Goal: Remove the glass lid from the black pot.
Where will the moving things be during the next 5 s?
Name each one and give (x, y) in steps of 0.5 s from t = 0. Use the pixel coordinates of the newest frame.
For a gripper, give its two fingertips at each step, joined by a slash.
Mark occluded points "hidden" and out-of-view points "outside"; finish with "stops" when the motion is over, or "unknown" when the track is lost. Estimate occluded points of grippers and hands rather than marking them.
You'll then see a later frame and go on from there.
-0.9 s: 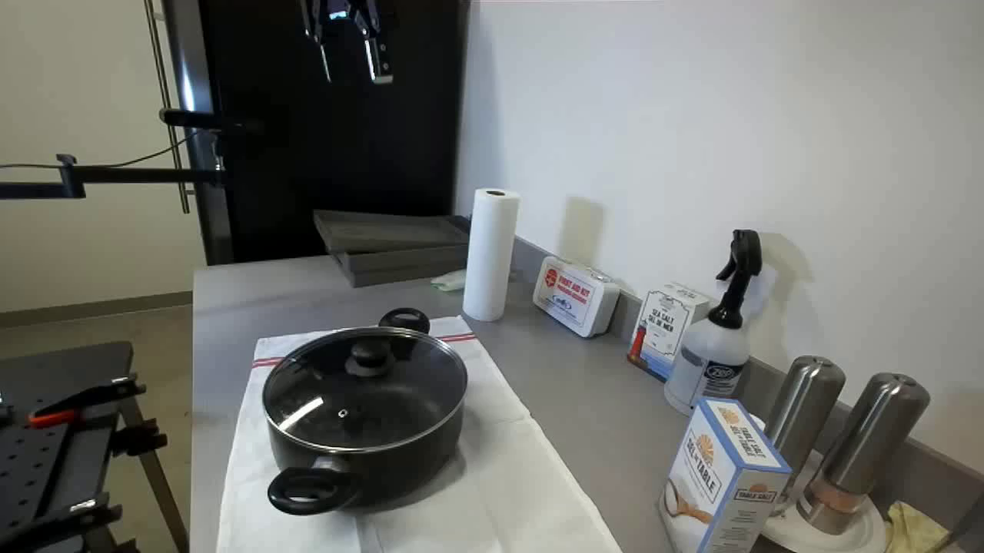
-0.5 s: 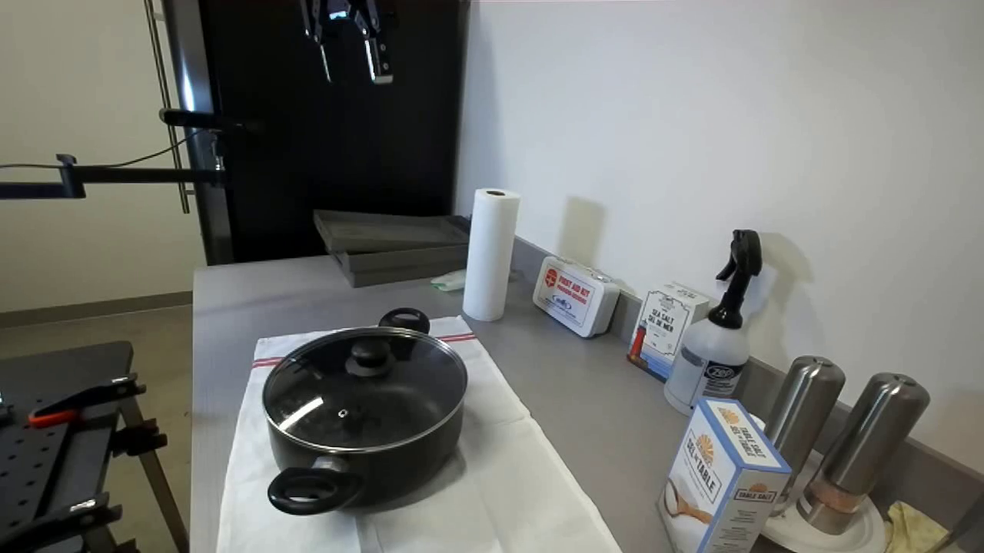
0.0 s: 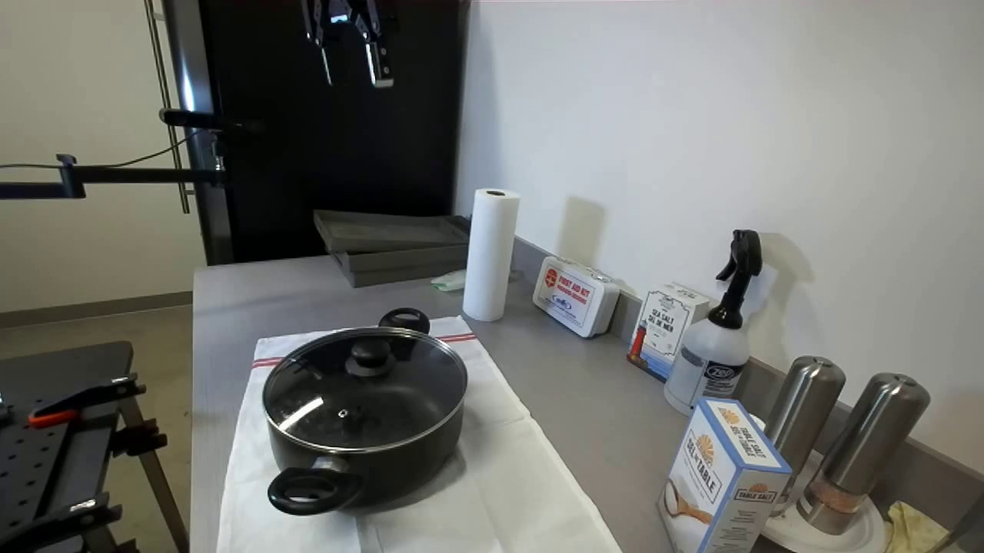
glass lid with black knob: (364, 387) (364, 387) (364, 387) (364, 387) (364, 387) (364, 387) (366, 387) (366, 386) (381, 357) (383, 324) (343, 298)
gripper: (385, 89)/(345, 89) (399, 159)/(366, 149) (408, 260)/(387, 237) (371, 334)/(362, 301) (354, 358)/(349, 321) (368, 372)/(362, 334) (374, 378)/(369, 351) (376, 372)/(372, 351) (393, 341)/(385, 324) (395, 304)/(384, 292) (358, 282)/(344, 273)

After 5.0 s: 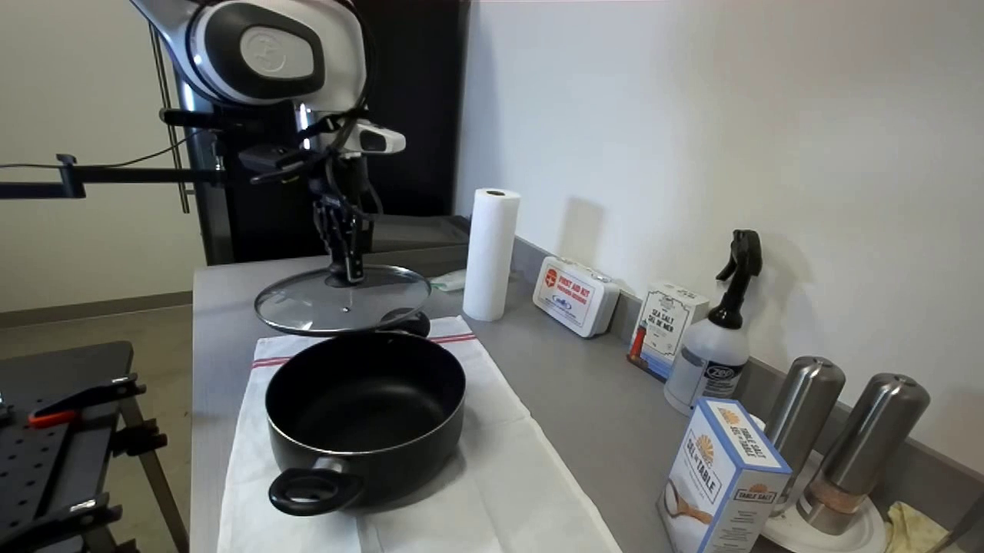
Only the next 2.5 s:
glass lid with black knob: (343, 298) (299, 297) (292, 312) (299, 335) (307, 346) (309, 347)
gripper: (358, 282)/(344, 273) (316, 281)/(299, 275) (301, 295)/(282, 289) (317, 318)/(297, 311) (324, 332)/(304, 325) (329, 333)/(295, 322)

